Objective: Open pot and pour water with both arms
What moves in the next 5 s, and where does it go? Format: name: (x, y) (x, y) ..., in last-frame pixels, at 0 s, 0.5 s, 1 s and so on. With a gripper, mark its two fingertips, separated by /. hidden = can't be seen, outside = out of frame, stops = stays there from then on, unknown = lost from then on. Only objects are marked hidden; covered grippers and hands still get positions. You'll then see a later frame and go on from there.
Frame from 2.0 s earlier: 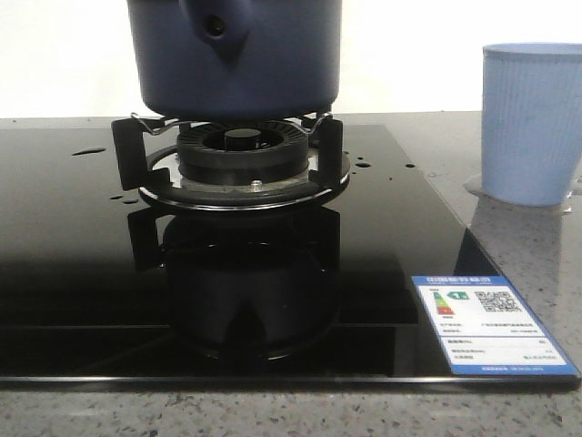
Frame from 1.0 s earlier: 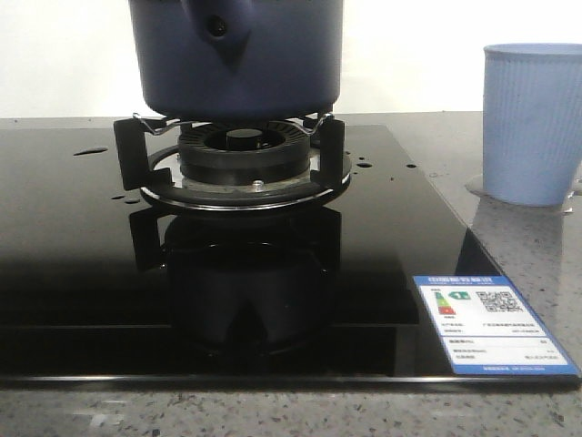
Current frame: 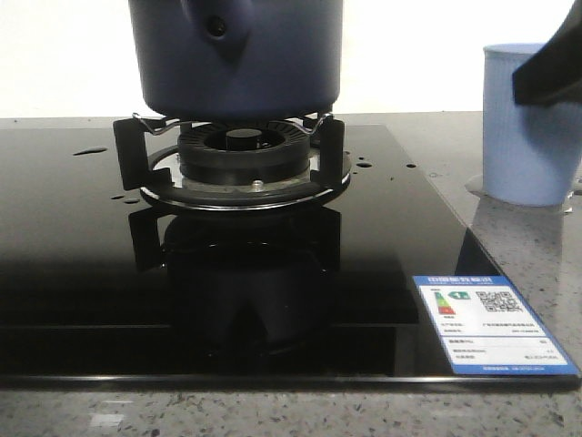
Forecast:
light blue ribbed cup: (533, 125) (533, 125) (533, 125) (517, 69) hidden hidden hidden hidden hidden hidden hidden
right black gripper: (515, 89)/(568, 82) (478, 117)/(549, 105) (470, 134)/(544, 119) (458, 84)/(532, 73) outside outside outside outside outside outside outside

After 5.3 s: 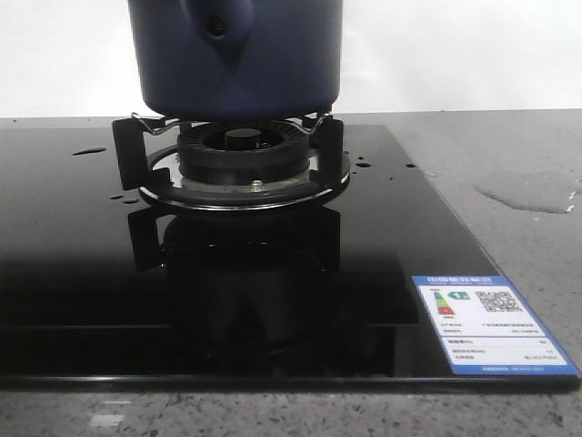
light blue ribbed cup: hidden hidden (570, 55) (562, 108) (558, 112) (555, 116) stops
right black gripper: outside outside (536, 62)/(578, 56) (523, 124)/(573, 114) outside outside outside outside outside outside outside

